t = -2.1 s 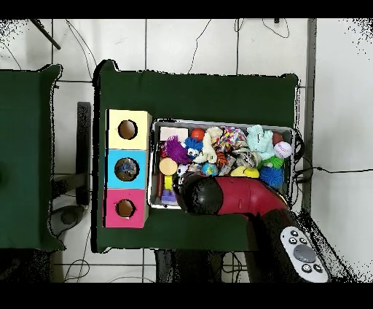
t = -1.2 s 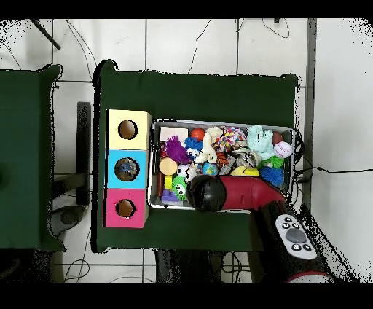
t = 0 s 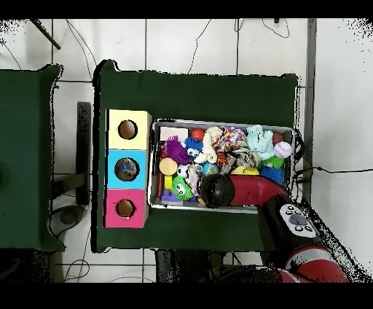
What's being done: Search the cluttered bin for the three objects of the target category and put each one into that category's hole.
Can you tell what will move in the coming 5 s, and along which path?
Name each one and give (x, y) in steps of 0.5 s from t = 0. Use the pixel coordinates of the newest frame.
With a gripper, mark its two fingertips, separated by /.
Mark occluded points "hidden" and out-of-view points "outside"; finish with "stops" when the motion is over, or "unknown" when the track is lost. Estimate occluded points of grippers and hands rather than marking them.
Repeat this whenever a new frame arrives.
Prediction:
robot gripper: (208, 175)/(208, 192) (208, 170)/(208, 187) (206, 167)/(206, 183) (204, 165)/(204, 181) (207, 166)/(207, 182) (215, 166)/(215, 182) (223, 166)/(223, 182) (233, 164)/(233, 181) (240, 162)/(240, 178) (241, 160)/(241, 177) (241, 153)/(241, 169)

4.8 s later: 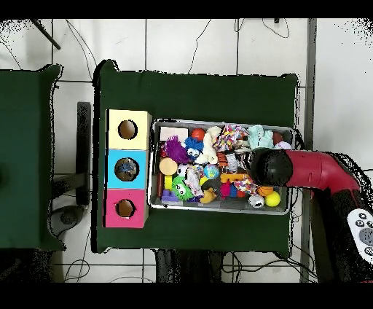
polka-dot cloth: (231, 138) (231, 138) (231, 138) (231, 138) (230, 138) (225, 137) (224, 137) (223, 137) (222, 137) (220, 137) (217, 139)
cream cloth: (210, 145) (210, 145) (210, 145) (210, 145) (210, 145) (207, 146) (206, 146) (206, 146) (206, 146) (205, 146) (203, 147)
light blue cloth: (261, 139) (261, 139) (261, 139) (261, 139) (260, 140) (257, 140) (256, 141) (255, 141) (254, 142) (252, 142) (247, 144)
globe ball: (212, 171) (212, 171) (212, 171) (212, 171) (210, 172) (209, 173) (209, 174) (209, 174) (208, 174) (209, 176) (210, 182)
yellow ball: hidden hidden (269, 169) (269, 169) (268, 169) (265, 168) hidden hidden hidden hidden (262, 164)
tiger-striped ball: (221, 159) (221, 159) (221, 159) (221, 159) (221, 160) (219, 161) (219, 161) (219, 161) (219, 161) (219, 162) (213, 168)
crumpled paper ball: (250, 159) (250, 159) (250, 160) (250, 160) (248, 162) (243, 163) hidden hidden hidden hidden hidden
robot gripper: (241, 156)/(241, 173) (241, 149)/(241, 166) (241, 145)/(241, 161) (249, 141)/(249, 158) (249, 141)/(249, 158) (236, 143)/(236, 159) (233, 146)/(233, 161) (231, 148)/(231, 161) (228, 150)/(228, 160) (224, 152)/(224, 159) (216, 157)/(216, 162)

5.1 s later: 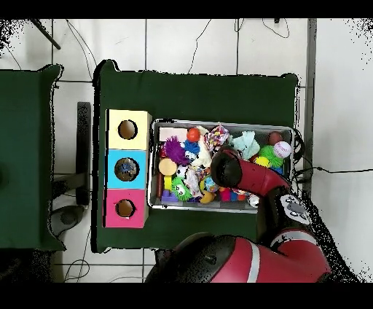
polka-dot cloth: (217, 139) (216, 143) (214, 146) (213, 146) (212, 154) (213, 163) (218, 162) (225, 163) (229, 165) stops
cream cloth: (203, 148) (202, 149) (200, 149) (200, 149) (197, 152) (197, 154) (199, 156) (201, 156) stops
light blue cloth: (245, 145) (240, 147) (236, 150) (235, 150) (230, 155) (226, 159) (227, 163) (230, 176) (230, 180) (229, 177) (229, 177)
globe ball: (210, 184) (211, 187) hidden hidden hidden hidden hidden (233, 201) (226, 200) (221, 199) (221, 199)
yellow ball: (262, 164) (261, 164) (259, 162) (259, 161) (259, 160) (258, 148) (258, 143) (259, 140) stops
tiger-striped ball: (212, 170) hidden hidden hidden hidden hidden hidden (209, 186) stops
crumpled paper ball: hidden (239, 166) (239, 167) (239, 168) (240, 169) (241, 166) (242, 164) (245, 162) stops
robot gripper: (214, 158)/(214, 163) (209, 162)/(209, 167) (205, 163)/(205, 167) (204, 163)/(204, 168) (193, 168)/(193, 173) (188, 173)/(188, 178) (197, 175)/(197, 179) (226, 181)/(226, 186) (259, 182)/(259, 194) (269, 176)/(268, 193) (265, 171)/(264, 187)

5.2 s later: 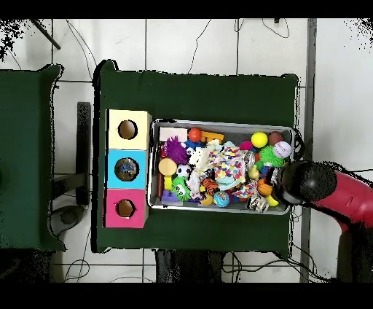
polka-dot cloth: (229, 167) (229, 167) (229, 167) (229, 167) (229, 165) (233, 161) (244, 151) (263, 148) (268, 149) (273, 149) (282, 147)
cream cloth: (202, 156) (202, 156) (202, 156) (202, 156) (204, 154) (212, 152) (222, 148) (239, 146) (241, 146) (245, 144) (252, 144)
light blue cloth: (229, 177) (229, 177) (229, 177) hidden hidden hidden (230, 176) (241, 170) stops
blue spiky toy with eyes: (192, 150) (192, 150) (192, 150) (192, 150) (193, 150) (195, 150) (199, 150) stops
robot gripper: (263, 169)/(262, 185) (246, 166)/(245, 182) (229, 164)/(227, 181) (206, 166)/(205, 182) (189, 163)/(188, 179) (200, 162)/(199, 171) (218, 159)/(218, 164) (241, 159)/(241, 164) (245, 160)/(245, 164) (248, 161)/(248, 166) (253, 161)/(253, 166)

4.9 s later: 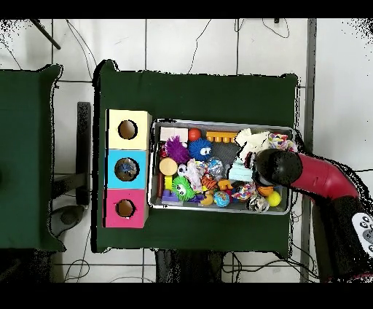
polka-dot cloth: (281, 147) (286, 146) (280, 145) (263, 147) (260, 148) stops
cream cloth: (251, 143) (255, 144) (246, 144) (232, 143) (229, 142) stops
light blue cloth: (242, 171) (244, 171) (241, 171) (232, 167) (230, 167) (230, 167) (230, 167) (230, 167) (230, 166) (229, 164) (229, 162)
robot gripper: (252, 161)/(252, 166) (255, 163)/(255, 167) (255, 163)/(254, 175) (257, 165)/(256, 181) (254, 167)/(253, 183) (238, 170)/(237, 186) (226, 172)/(225, 188) (219, 173)/(218, 189) (216, 173)/(215, 189) (216, 169)/(215, 185) (217, 167)/(216, 182)

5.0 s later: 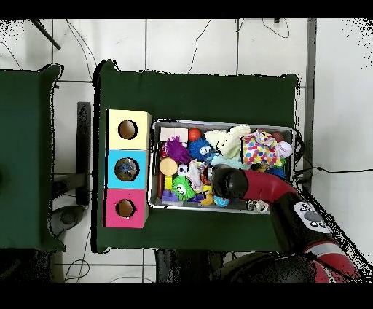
robot gripper: (217, 167)/(216, 182) (218, 168)/(217, 178) (218, 169)/(217, 177) (219, 168)/(219, 177) (221, 167)/(221, 177) (221, 165)/(220, 180) (220, 165)/(218, 181) (218, 167)/(215, 183) (216, 167)/(213, 184) (219, 164)/(216, 180) (224, 159)/(221, 174)

